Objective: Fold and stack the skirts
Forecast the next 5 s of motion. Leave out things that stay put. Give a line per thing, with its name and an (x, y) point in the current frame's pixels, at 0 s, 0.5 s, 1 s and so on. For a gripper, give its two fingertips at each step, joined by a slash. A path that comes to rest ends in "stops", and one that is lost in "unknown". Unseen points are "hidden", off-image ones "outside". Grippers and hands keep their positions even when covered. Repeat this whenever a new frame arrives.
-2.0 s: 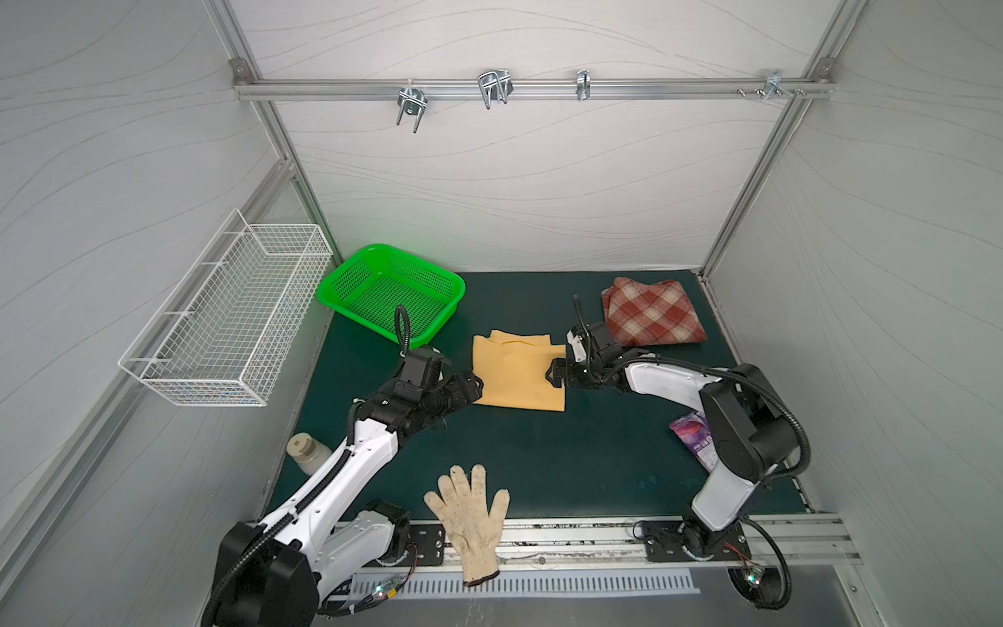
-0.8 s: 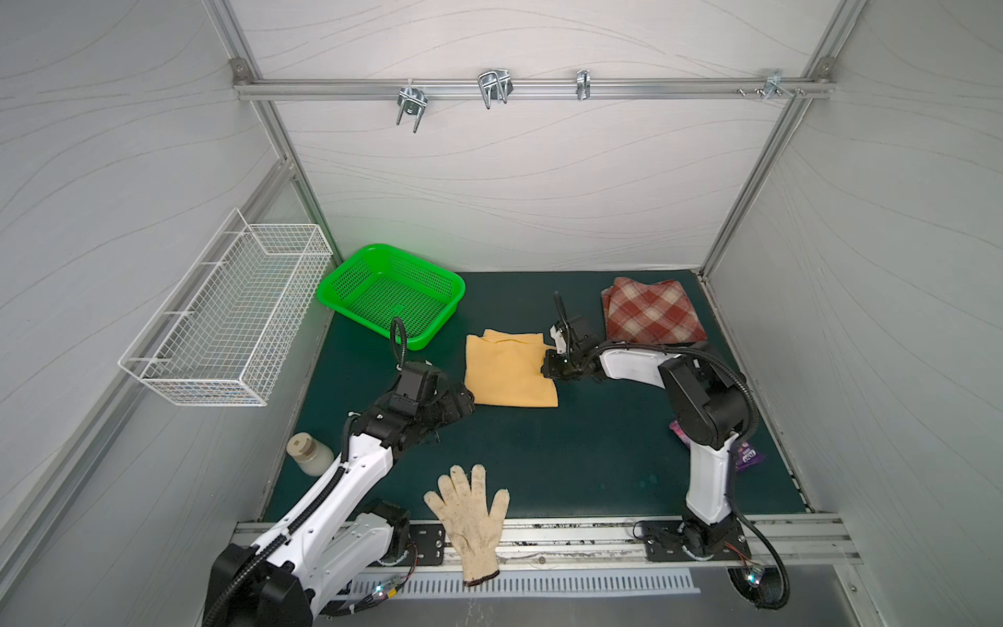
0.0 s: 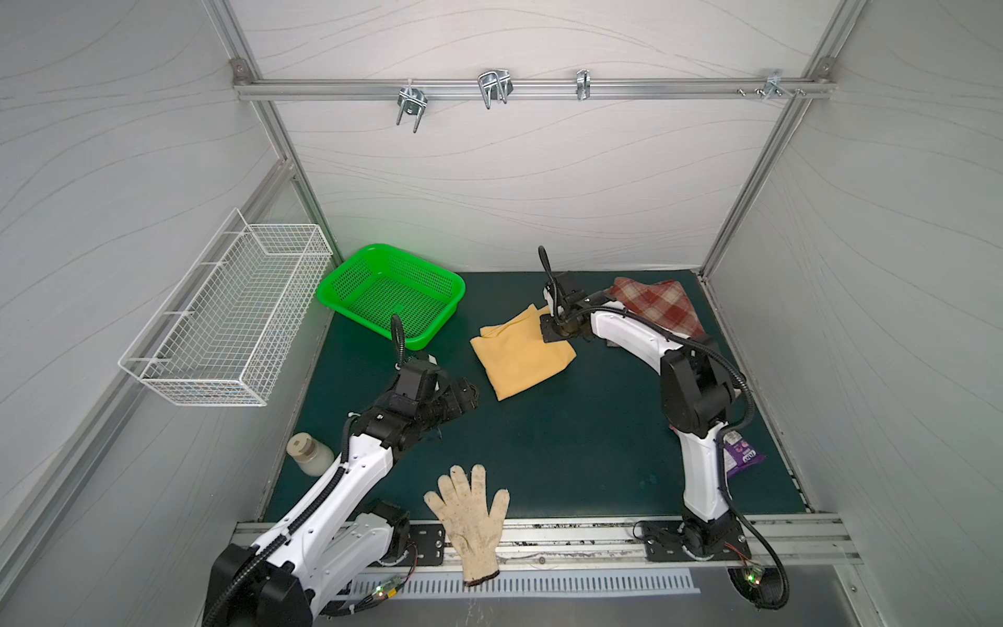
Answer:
folded yellow skirt: (522, 351) (564, 324) (592, 304) (591, 323) (590, 323) (589, 323) (589, 323) (589, 323) (590, 323) (591, 322) (563, 335)
robot's left gripper: (442, 406)/(476, 391) (450, 401)/(483, 386) (455, 398)/(487, 384) (460, 398)/(491, 383) (458, 398)/(489, 383) (467, 396)/(499, 382) (502, 364)/(532, 351) (539, 342)/(568, 331) (546, 339)/(571, 332) (559, 335)/(563, 334) (529, 348)/(530, 348)
robot's right gripper: (550, 331)/(551, 331) (588, 299)/(590, 299) (626, 279)/(627, 278) (622, 319)/(623, 319) (603, 308)/(604, 308) (607, 310)/(630, 312) (601, 298)/(634, 306) (605, 318)/(635, 332) (606, 313)/(635, 327) (606, 322)/(633, 337) (600, 337)/(626, 352)

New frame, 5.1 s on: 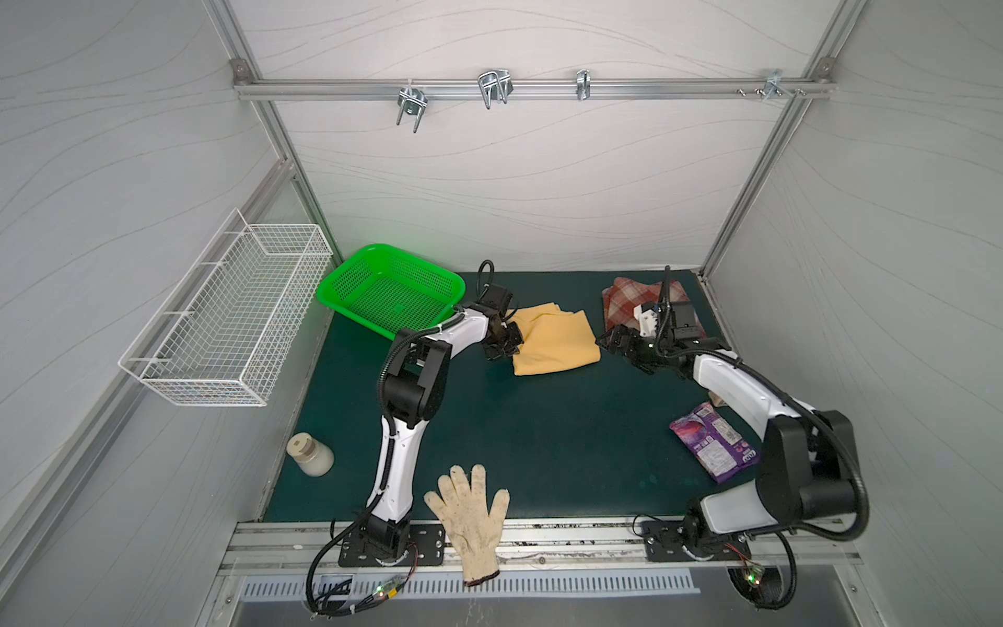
folded yellow skirt: (553, 340) (545, 350) (544, 350) (543, 350) (543, 347) (560, 331) (598, 310) (637, 316) (643, 320) stops
robot's left gripper: (519, 353)/(519, 353) (509, 367)/(510, 366) (509, 367)/(510, 366) (509, 367)/(510, 367) (505, 368)/(512, 365) (497, 373)/(510, 365) (501, 375)/(514, 367) (503, 376)/(516, 368) (502, 379)/(514, 372) (488, 366)/(506, 357) (427, 357)/(466, 345)
robot's right gripper: (596, 341)/(622, 356) (571, 355)/(596, 370) (566, 349)/(587, 362) (568, 354)/(575, 358) (573, 347)/(574, 348) (594, 319)/(595, 319) (628, 287)/(630, 287) (678, 316)/(680, 316) (672, 328)/(689, 334) (666, 284)/(696, 296) (619, 308)/(656, 314)

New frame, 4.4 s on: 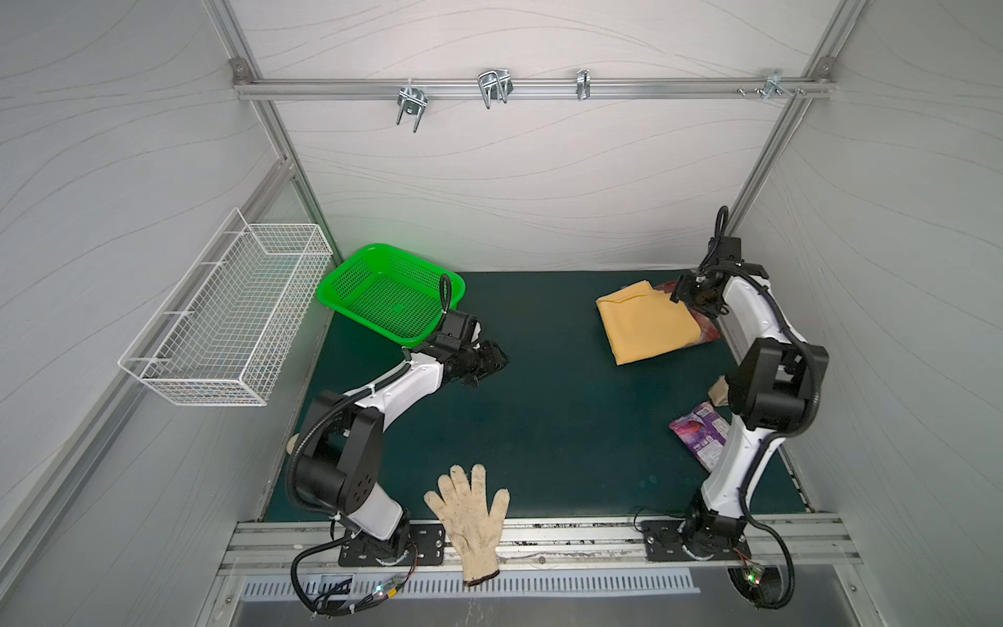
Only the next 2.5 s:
robot's left gripper: (493, 369)/(509, 361) (442, 358)/(479, 346) (383, 372)/(423, 357) (365, 390)/(400, 371) (367, 372)/(401, 356) (387, 368)/(422, 360)
robot's right gripper: (670, 297)/(694, 308) (628, 297)/(665, 305) (625, 341)/(664, 346) (632, 357)/(671, 358) stops

